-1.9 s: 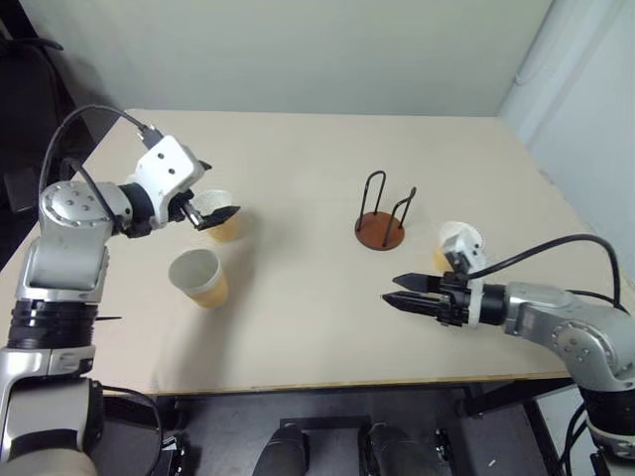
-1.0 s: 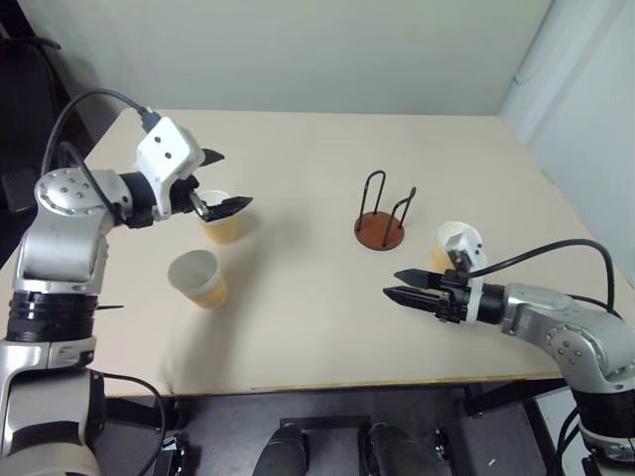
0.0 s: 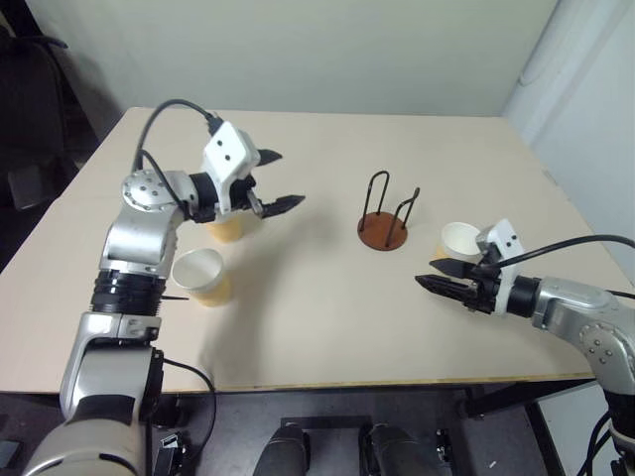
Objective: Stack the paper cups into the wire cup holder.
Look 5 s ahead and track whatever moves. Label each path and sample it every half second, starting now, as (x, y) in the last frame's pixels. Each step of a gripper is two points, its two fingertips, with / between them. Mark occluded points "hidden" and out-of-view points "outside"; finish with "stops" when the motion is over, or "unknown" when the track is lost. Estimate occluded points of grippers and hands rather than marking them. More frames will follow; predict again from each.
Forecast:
wire cup holder with brown base: (383, 214) (383, 214) (383, 214) (383, 214) (383, 214) (377, 214) (359, 227) (335, 246) (332, 250) (333, 252) (337, 254)
left gripper: (283, 156)/(306, 197) (295, 176)/(303, 220) (285, 169)/(295, 212) (281, 168)/(293, 209) (281, 168)/(293, 210) (282, 169)/(294, 211) (282, 169)/(293, 210) (283, 169)/(292, 211) (269, 198)/(271, 241) (263, 206)/(263, 250) (267, 206)/(267, 250)
right gripper: (429, 263)/(415, 278) (434, 236)/(414, 251) (420, 229)/(395, 249) (406, 216)/(379, 236) (397, 209)/(373, 227) (389, 210)/(384, 215) (372, 221)/(367, 226) (349, 236)/(347, 242) (345, 240)/(343, 246) (349, 241)/(346, 251) (370, 234)/(360, 265)

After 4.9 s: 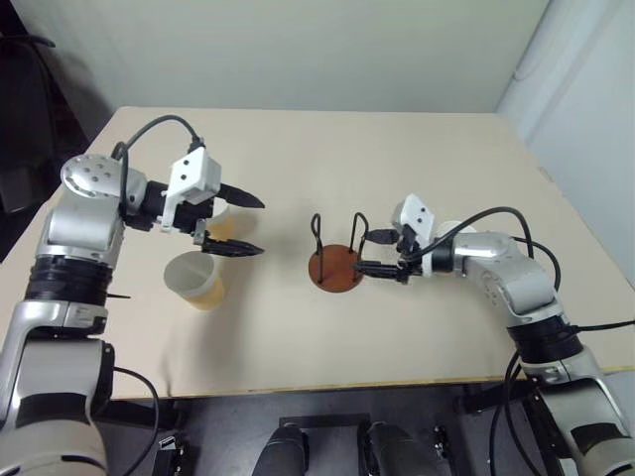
yellow and white paper cup: (455, 248) (455, 248) (455, 248) (455, 248) (455, 248) (440, 227) (414, 191) (387, 179) (360, 193) (352, 202) (344, 223)
left gripper: (265, 206)/(265, 251) (277, 205)/(277, 249) (289, 204)/(288, 246) (290, 203)/(289, 247) (287, 203)/(285, 247) (284, 202)/(282, 246) (281, 201)/(279, 243) (274, 195)/(273, 238) (266, 192)/(265, 235) stops
right gripper: (362, 235)/(352, 265) (401, 232)/(389, 267) (440, 229)/(425, 269) (450, 234)/(440, 276) (452, 240)/(447, 267) (440, 223)/(433, 240) (420, 190)/(408, 208) (395, 178)/(382, 196) (368, 191)/(355, 208) (360, 201)/(348, 219) (354, 210)/(348, 231)

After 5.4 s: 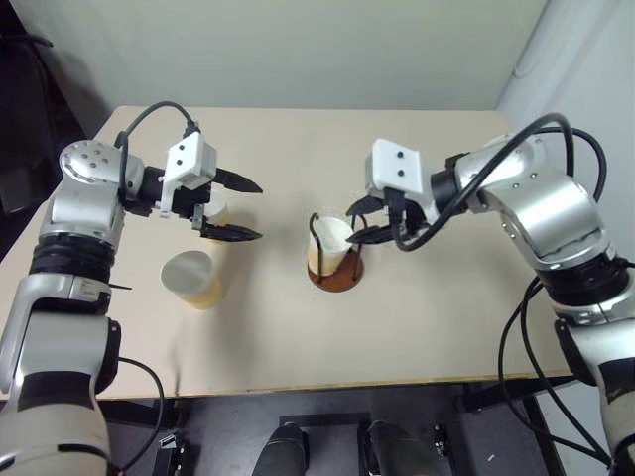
yellow and white paper cup: (329, 246) (333, 247) (333, 247) (333, 247) (333, 247) (333, 247) (333, 247) (333, 247) (335, 247) (342, 248) (342, 248)
yellow and white paper cup: (215, 216) (215, 216) (215, 216) (215, 218) (214, 220) (214, 220) (214, 220) (215, 220) (224, 212) (260, 175) (319, 147)
left gripper: (263, 191)/(263, 236) (230, 185)/(229, 230) (203, 186)/(196, 228) (200, 193)/(188, 231) (200, 192)/(187, 230) (198, 190)/(183, 230) (216, 197)/(201, 236) (222, 206)/(210, 238) (226, 220)/(221, 226) (264, 188)/(259, 195) (322, 164)/(317, 172)
right gripper: (345, 214)/(345, 240) (368, 190)/(360, 230) (387, 179)/(372, 219) (390, 184)/(374, 223) (394, 185)/(378, 223) (396, 186)/(382, 225) (395, 191)/(387, 236) (394, 192)/(387, 238) (400, 195)/(391, 241) (427, 208)/(421, 252) (443, 214)/(438, 260)

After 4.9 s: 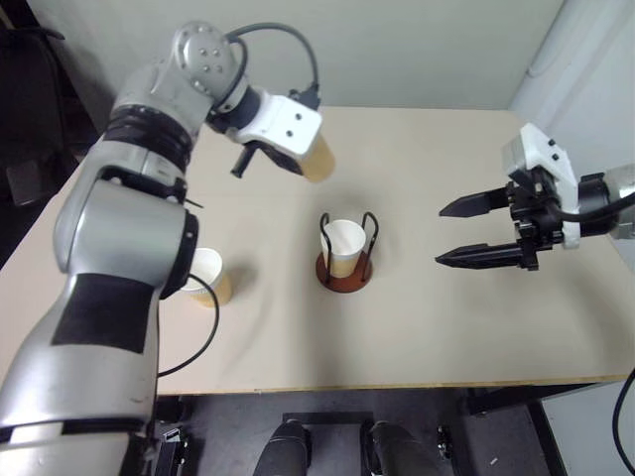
yellow and white paper cup: (305, 151) (334, 165) (346, 185) (349, 200) (352, 215) (357, 232) stops
yellow and white paper cup: (203, 277) (209, 276) (215, 275) (218, 274) stops
left gripper: (308, 168)/(303, 176) (333, 180)/(328, 187) (342, 196)/(336, 203) (342, 208)/(336, 214) (343, 220)/(337, 226) (351, 190)/(313, 224) (305, 175)/(270, 212) (255, 204)/(217, 238) (256, 229)/(217, 260) (250, 240)/(210, 269) (245, 251)/(213, 273)
right gripper: (439, 213)/(435, 259) (447, 215)/(442, 261) (450, 215)/(445, 262) (448, 216)/(443, 263) (447, 217)/(442, 264) (449, 218)/(443, 265) (450, 221)/(443, 268) (449, 221)/(444, 267) (446, 219)/(442, 265) (436, 215)/(432, 262) (417, 205)/(416, 253)

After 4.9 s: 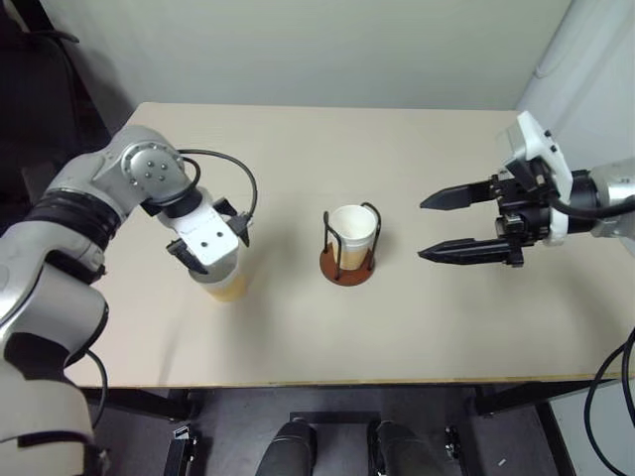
yellow and white paper cup: (221, 273) (229, 262) (267, 208) (302, 160) (341, 172) (339, 185) (346, 200) (349, 210) (349, 208) (352, 209) (353, 212)
left gripper: (248, 247)/(208, 275) (242, 253)/(236, 258) (281, 193)/(275, 198) (321, 144)/(316, 150) (367, 158)/(361, 164) (365, 174)/(359, 179) (370, 186)/(361, 194) (367, 178)/(352, 202) (358, 144)/(338, 192) (352, 153)/(331, 200) (361, 163)/(339, 206)
right gripper: (419, 205)/(418, 254) (413, 202)/(411, 249) (419, 198)/(416, 246) (446, 186)/(442, 232) (453, 190)/(449, 236) (457, 195)/(452, 241) (459, 198)/(454, 244) (461, 202)/(456, 248) (462, 202)/(458, 247) (460, 202)/(457, 246) (457, 208)/(453, 252)

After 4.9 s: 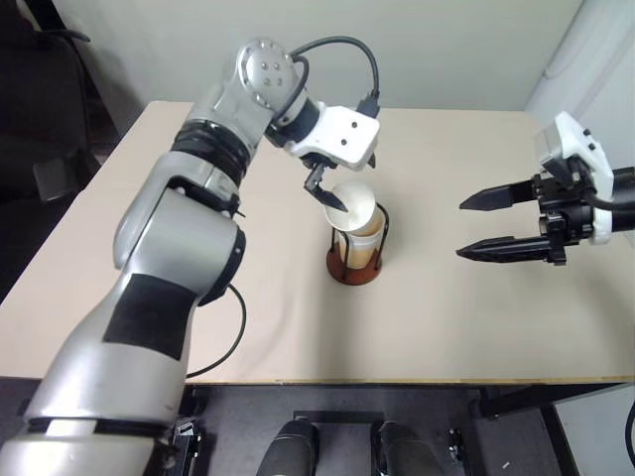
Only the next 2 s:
yellow and white paper cup: (353, 210) (353, 217) (352, 223) (359, 226) (359, 226)
left gripper: (375, 169)/(348, 212) (304, 139)/(301, 180) (232, 110)/(254, 147) (194, 130)/(224, 160) (211, 159)/(232, 188)
right gripper: (458, 207)/(455, 252) (452, 212)/(446, 255) (445, 217)/(436, 258) (443, 217)/(430, 253) (448, 206)/(431, 238)

